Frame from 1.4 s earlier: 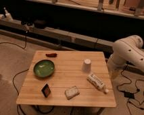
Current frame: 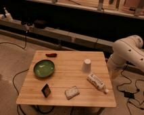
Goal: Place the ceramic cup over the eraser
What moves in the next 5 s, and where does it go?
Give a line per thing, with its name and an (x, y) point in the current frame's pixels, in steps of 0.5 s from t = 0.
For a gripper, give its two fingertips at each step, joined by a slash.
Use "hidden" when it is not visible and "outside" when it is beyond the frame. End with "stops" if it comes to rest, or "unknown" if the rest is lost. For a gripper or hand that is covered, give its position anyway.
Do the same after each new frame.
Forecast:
robot's right gripper: (112, 80)/(108, 66) (112, 80)/(108, 66) (111, 76)/(108, 63) (107, 69)/(105, 56) (103, 67)/(101, 55) (98, 68)/(96, 57) (95, 68)/(93, 58) (95, 68)/(93, 58) (93, 67)/(91, 57) (90, 68)/(88, 58) (88, 69)/(86, 59)

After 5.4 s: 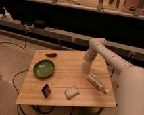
white cup: (86, 65) (84, 63) (82, 61) (81, 59) (76, 59) (74, 59) (68, 60) (61, 61) (53, 64) (50, 67) (49, 68)
robot's right gripper: (87, 69)/(84, 60) (85, 66)/(84, 64) (84, 61)/(84, 60) (81, 58)/(81, 57) (75, 57)/(74, 57) (75, 57)/(74, 57) (74, 58)/(73, 57) (63, 59)/(62, 58) (54, 62)/(53, 61) (51, 65)/(50, 65) (51, 65)/(50, 65)

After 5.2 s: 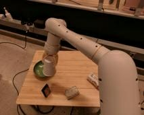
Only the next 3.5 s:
white cup: (49, 68) (46, 73) (44, 78) (45, 81) (46, 84) (46, 85) (45, 85) (43, 87)
robot's right gripper: (50, 66)/(49, 65) (47, 71)/(46, 71) (44, 76)/(43, 75) (45, 79)/(44, 78) (44, 82)/(43, 82) (47, 83)/(43, 82) (52, 83)/(37, 80) (49, 84)/(33, 80)

